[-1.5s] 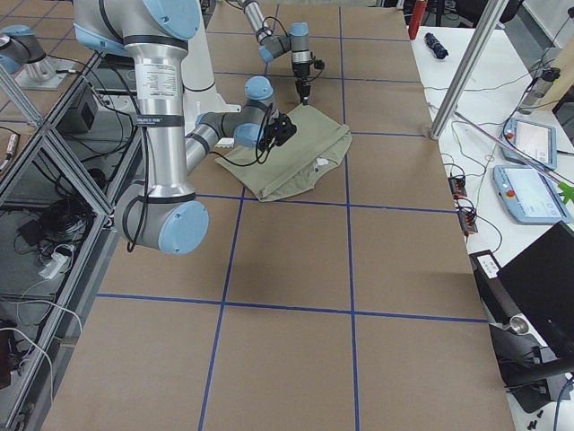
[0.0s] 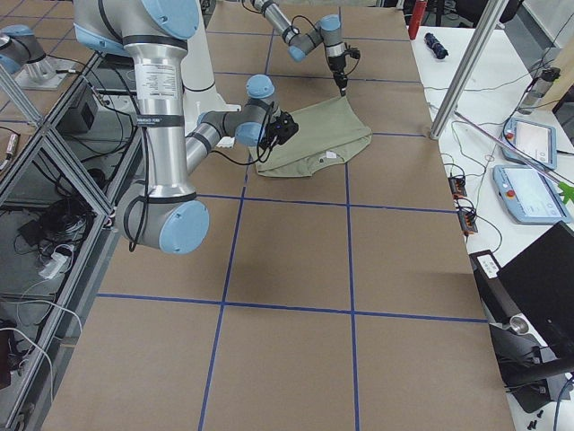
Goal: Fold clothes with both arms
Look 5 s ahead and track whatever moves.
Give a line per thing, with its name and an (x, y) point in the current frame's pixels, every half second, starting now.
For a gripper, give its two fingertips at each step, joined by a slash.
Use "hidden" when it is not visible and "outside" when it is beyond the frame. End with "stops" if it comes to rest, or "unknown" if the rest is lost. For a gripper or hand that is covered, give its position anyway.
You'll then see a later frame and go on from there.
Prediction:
olive green shirt: (313, 139) (323, 135) (333, 131) (340, 128) stops
robot's left gripper: (363, 95)/(363, 95) (387, 98)/(388, 98) (393, 100)/(393, 101) (395, 98)/(396, 98) (393, 91)/(397, 93) (374, 76)/(377, 77) (369, 74)/(372, 74) stops
robot's right gripper: (290, 134)/(274, 149) (294, 131)/(277, 146) (296, 128)/(279, 143) (298, 126)/(282, 141) (305, 123)/(290, 138) (302, 121)/(292, 137) (286, 122)/(285, 138) (280, 125)/(284, 134) (280, 126)/(285, 133) (280, 129)/(285, 136) (279, 132)/(283, 137)

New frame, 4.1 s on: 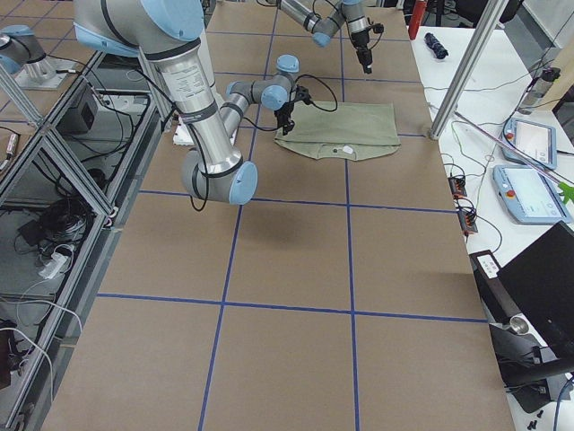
robot's right gripper: (280, 127)/(285, 134) (279, 130)/(284, 137) (280, 133)/(283, 137) (280, 135)/(280, 135) (275, 141)/(275, 141) (271, 141)/(274, 148) (284, 134)/(291, 147) (304, 137)/(311, 149) (308, 140)/(315, 152) (315, 151)/(322, 163) (321, 158)/(330, 170)

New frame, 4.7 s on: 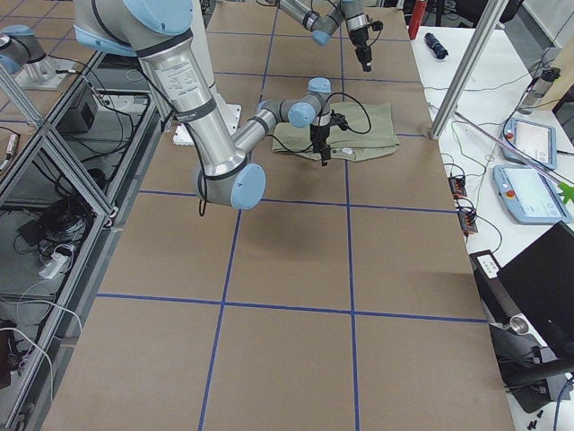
robot's left gripper: (366, 72)/(370, 72) (366, 72)/(369, 72) (366, 72)/(369, 72) (366, 71)/(369, 72) (365, 72)/(368, 72) (365, 72)/(368, 72) (364, 71)/(367, 71) (358, 66)/(361, 66) (354, 64)/(356, 63) stops
robot's right gripper: (317, 156)/(325, 168) (325, 154)/(333, 166) (336, 139)/(344, 150) (341, 140)/(349, 152) (342, 141)/(349, 152) (342, 155)/(350, 167) (346, 159)/(354, 173) (337, 141)/(338, 155) (311, 125)/(305, 139) (297, 125)/(286, 139) (294, 129)/(282, 143)

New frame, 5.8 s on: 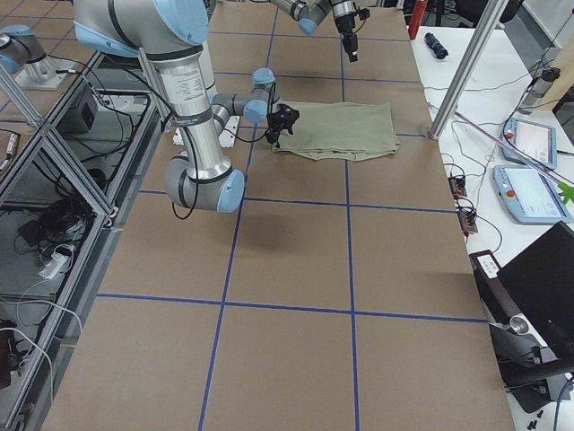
robot's left gripper: (353, 63)/(356, 62) (352, 63)/(355, 62) (351, 62)/(353, 61) (351, 62)/(353, 61) (346, 63)/(350, 62) (315, 79)/(321, 79) (296, 93)/(302, 93) (287, 99)/(293, 100) (283, 101)/(288, 103) stops
robot's right gripper: (291, 135)/(279, 147) (288, 137)/(278, 147) (281, 141)/(281, 141) (283, 137)/(282, 138) stops

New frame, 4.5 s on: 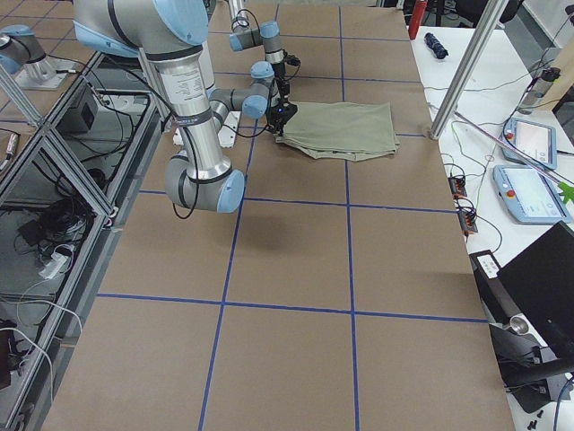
robot's left gripper: (282, 102)/(286, 104) (283, 103)/(284, 104) (279, 100)/(279, 100) (267, 86)/(267, 86) (273, 76)/(273, 76) (298, 78)/(298, 78) (324, 82)/(324, 82) (340, 86)/(340, 86) (348, 93)/(348, 93) (358, 90)/(361, 92) (362, 84)/(366, 86)
robot's right gripper: (282, 135)/(281, 136) (282, 135)/(281, 135) (278, 135)/(277, 135) (270, 126)/(270, 126) (283, 114)/(282, 115) (311, 115)/(310, 116) (332, 122)/(332, 122) (345, 127)/(344, 128) (350, 134)/(349, 134) (366, 144)/(360, 154) (379, 156)/(371, 174)

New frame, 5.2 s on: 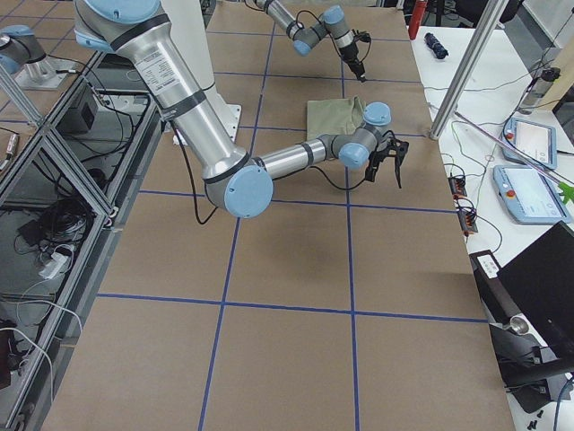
robot's left gripper: (360, 78)/(363, 80) (359, 46)/(359, 49) (364, 3)/(362, 7) outside outside outside outside outside outside outside/(313, 0) outside/(312, 0)
robot's right gripper: (380, 167)/(373, 186) (392, 203)/(391, 227) (394, 239)/(398, 268) (377, 251)/(381, 282) (366, 258)/(370, 288) (351, 270)/(354, 299) (347, 261)/(351, 291) (344, 262)/(347, 292) stops

